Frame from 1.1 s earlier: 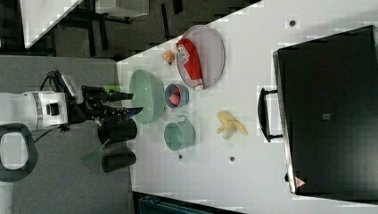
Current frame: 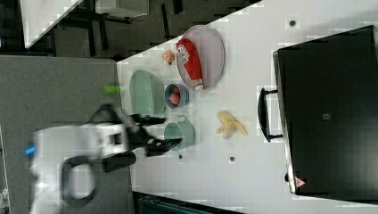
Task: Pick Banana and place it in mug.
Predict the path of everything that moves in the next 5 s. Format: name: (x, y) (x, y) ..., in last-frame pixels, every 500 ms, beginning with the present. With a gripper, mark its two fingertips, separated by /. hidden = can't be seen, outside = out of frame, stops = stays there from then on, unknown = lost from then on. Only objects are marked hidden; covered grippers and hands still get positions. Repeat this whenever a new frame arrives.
yellow peeled plush banana: (230, 125) (230, 125) (230, 125) (229, 125) (217, 128) (205, 131) (171, 133) (151, 145) (141, 151) (154, 146) (167, 140)
black robot gripper: (166, 120)/(182, 140) (197, 120)/(214, 135) (219, 122)/(234, 130) (226, 125)/(236, 128) (214, 127)/(224, 132) (200, 128)/(210, 135) (163, 131)/(175, 138) (146, 142)/(155, 149) (136, 147)/(144, 155) (146, 140)/(154, 151) (155, 132)/(165, 147)

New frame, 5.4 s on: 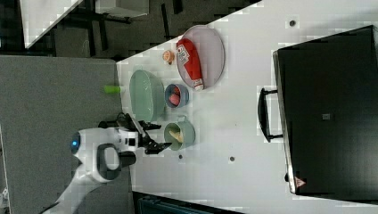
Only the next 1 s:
black robot gripper: (161, 127)/(172, 144) (124, 113)/(138, 138) (102, 105)/(117, 135)

